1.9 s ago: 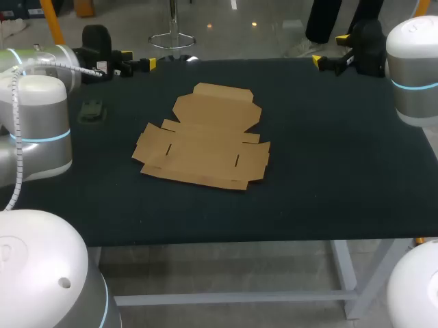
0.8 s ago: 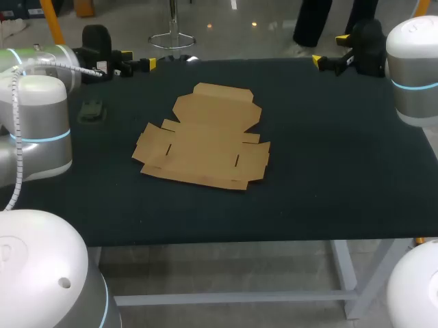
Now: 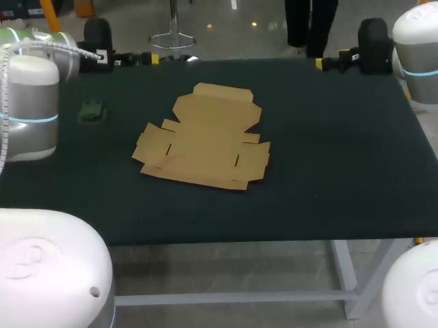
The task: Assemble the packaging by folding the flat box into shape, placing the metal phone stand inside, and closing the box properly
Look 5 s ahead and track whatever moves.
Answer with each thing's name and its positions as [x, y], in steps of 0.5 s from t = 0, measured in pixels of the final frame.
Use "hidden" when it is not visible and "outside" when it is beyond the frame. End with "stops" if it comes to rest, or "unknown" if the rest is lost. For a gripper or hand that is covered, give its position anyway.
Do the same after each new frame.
flat brown cardboard box: [206, 141] [206, 141] [206, 141] [206, 141] [206, 141] [206, 141] [206, 141] [206, 141] [208, 142] [210, 144] [220, 151]
robot's left gripper: [142, 60] [144, 67] [143, 73] [145, 74] [137, 85] [134, 88] [130, 92] [128, 95] [125, 97] [125, 98] [129, 98]
robot's right gripper: [333, 59] [342, 75] [347, 82] [347, 84] [333, 100] [309, 115] [289, 134] [276, 145] [268, 150] [271, 148] [284, 149]

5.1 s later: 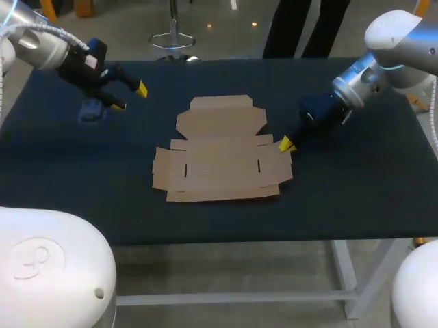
flat brown cardboard box: [222, 152] [224, 155] [224, 155] [224, 160] stops
robot's left gripper: [130, 98] [134, 100] [134, 102] [134, 103] [135, 105] [135, 105] [136, 104] [139, 106] [135, 111] [139, 116] [141, 116]
robot's right gripper: [286, 149] [289, 151] [287, 158] [288, 164] [288, 168] [287, 165] [287, 163] [307, 141] [323, 114] [318, 119] [309, 127]

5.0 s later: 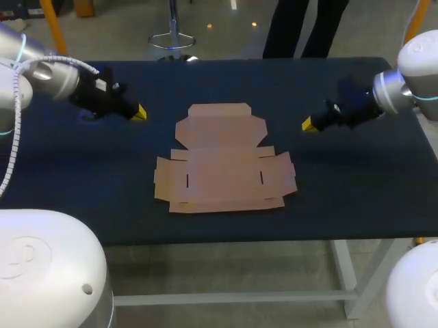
robot's left gripper: [141, 116] [137, 116] [150, 125] [154, 135] [158, 143] [160, 147] [161, 150] [163, 152] [165, 152] [167, 153] [168, 152]
robot's right gripper: [309, 127] [308, 127] [295, 138] [289, 140] [285, 143] [284, 147] [282, 150] [279, 149] [278, 149] [276, 149] [274, 149]

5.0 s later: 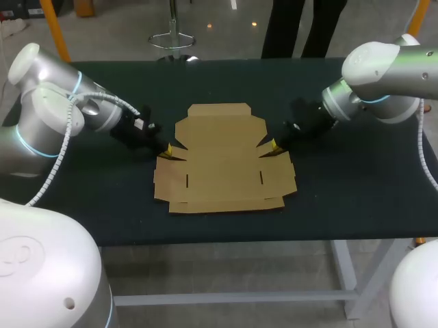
robot's left gripper: [168, 152] [169, 150] [173, 148] [178, 149] [181, 149] [183, 148] [187, 148] [189, 149] [191, 150] [192, 150] [185, 142]
robot's right gripper: [274, 149] [272, 148] [271, 146] [268, 144] [265, 145] [261, 144] [258, 144] [255, 146] [253, 148] [253, 148] [264, 144]

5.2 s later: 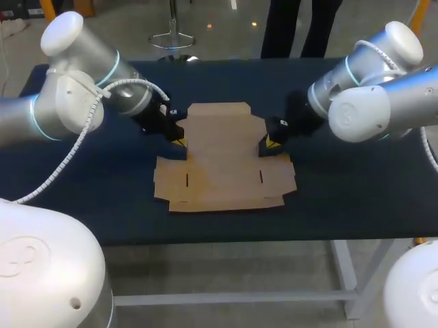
robot's left gripper: [181, 140] [172, 138] [166, 136] [158, 146] [155, 166] [154, 184] [152, 197] [155, 200] [156, 203] [158, 205] [160, 208]
robot's right gripper: [271, 144] [285, 142] [294, 140] [304, 146] [316, 169] [318, 182] [314, 191] [305, 198] [296, 200] [293, 200] [291, 199]

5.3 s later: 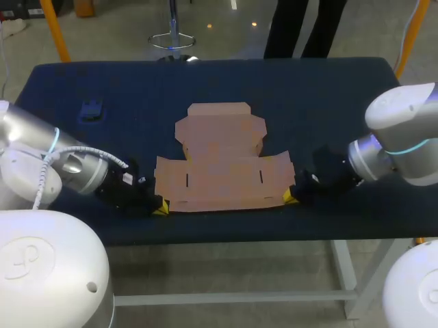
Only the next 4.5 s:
robot's left gripper: [162, 209] [164, 208] [165, 207] [168, 205] [171, 202] [176, 201] [183, 199] [188, 199] [191, 200] [191, 201]
robot's right gripper: [289, 200] [286, 198] [283, 197] [282, 197] [279, 196] [276, 193] [273, 192] [271, 194] [268, 195] [265, 197]

